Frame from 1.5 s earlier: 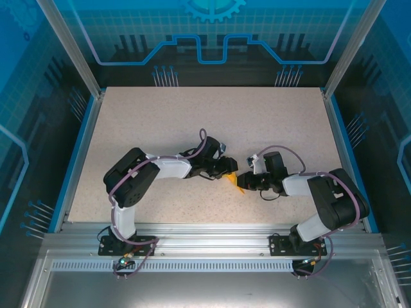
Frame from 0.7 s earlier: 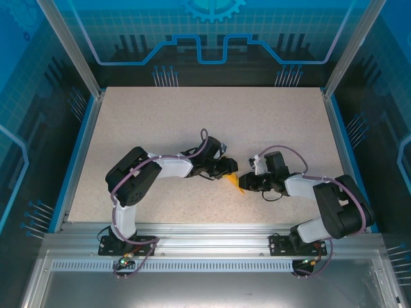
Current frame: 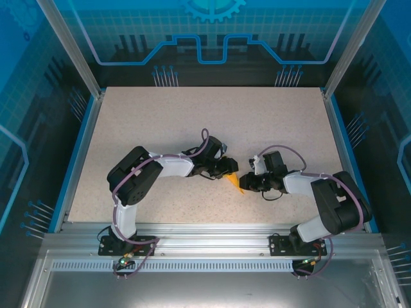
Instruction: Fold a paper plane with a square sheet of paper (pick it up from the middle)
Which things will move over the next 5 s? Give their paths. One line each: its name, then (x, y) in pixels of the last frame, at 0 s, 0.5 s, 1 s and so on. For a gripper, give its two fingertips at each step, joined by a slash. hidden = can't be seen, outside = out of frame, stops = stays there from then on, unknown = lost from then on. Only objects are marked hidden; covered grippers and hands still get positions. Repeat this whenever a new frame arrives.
robot's right gripper: (238, 184)/(240, 185) (236, 183)/(242, 184) (236, 184)/(242, 185) (238, 184)/(242, 185) (239, 185)/(241, 185) (239, 184)/(243, 184) (235, 183)/(236, 183) (236, 186)/(237, 186) (238, 188)/(239, 189) (241, 193)/(241, 193) (243, 194)/(245, 194)

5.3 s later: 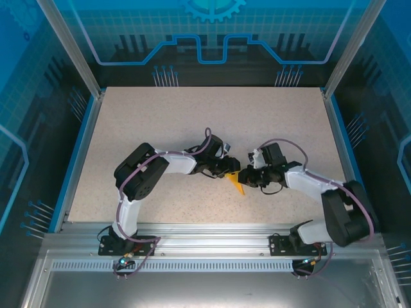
robot's left gripper: (233, 173)/(240, 170) (233, 173)/(239, 170) (228, 167)/(235, 165) (224, 160)/(230, 158) (215, 150)/(222, 147) (230, 150)/(236, 149) (229, 173)/(234, 172) (228, 173)/(231, 172) (217, 160)/(221, 158) (212, 156)/(217, 154) (229, 158)/(233, 157)

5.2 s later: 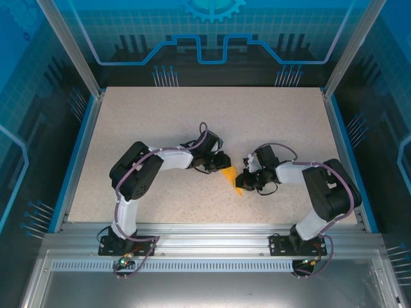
robot's left gripper: (226, 167)/(230, 166) (226, 168)/(229, 167) (226, 168)/(229, 167) (226, 168)/(228, 167) (226, 168)/(228, 167) (223, 165)/(232, 162) (218, 172)/(234, 168) (218, 173)/(237, 170) (218, 176)/(232, 174) (215, 179)/(223, 178) (214, 179)/(221, 178)
robot's right gripper: (235, 186)/(235, 186) (228, 177)/(229, 178) (227, 180)/(228, 181) (234, 190)/(235, 190) (242, 199)/(243, 199) (247, 187)/(252, 189) (246, 186)/(253, 188) (247, 183)/(255, 186) (246, 184)/(253, 186) (239, 184)/(247, 186) (231, 177)/(239, 178)

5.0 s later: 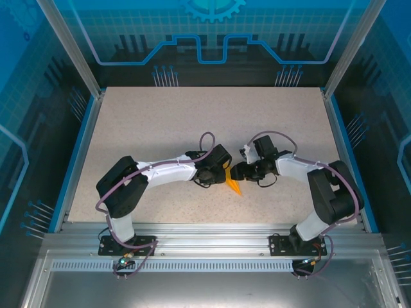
orange folded paper plane: (229, 173) (229, 173) (229, 169) (229, 163) (229, 157) (226, 154) stops
robot's left gripper: (214, 179)/(221, 178) (214, 180)/(220, 179) (214, 180)/(220, 179) (211, 179)/(218, 178) (193, 176)/(202, 174) (189, 180)/(198, 177) (189, 180)/(198, 177) (187, 180)/(196, 177) (185, 179)/(195, 175) (178, 178)/(193, 173) (139, 168)/(162, 159)
robot's right gripper: (231, 177)/(239, 178) (228, 177)/(235, 178) (228, 184)/(233, 183) (231, 182)/(231, 182) (233, 164)/(234, 164) (229, 164)/(232, 163) (229, 164)/(230, 163) (230, 162)/(231, 161) (228, 162)/(230, 162) (224, 150)/(236, 150) (275, 142)/(297, 144)

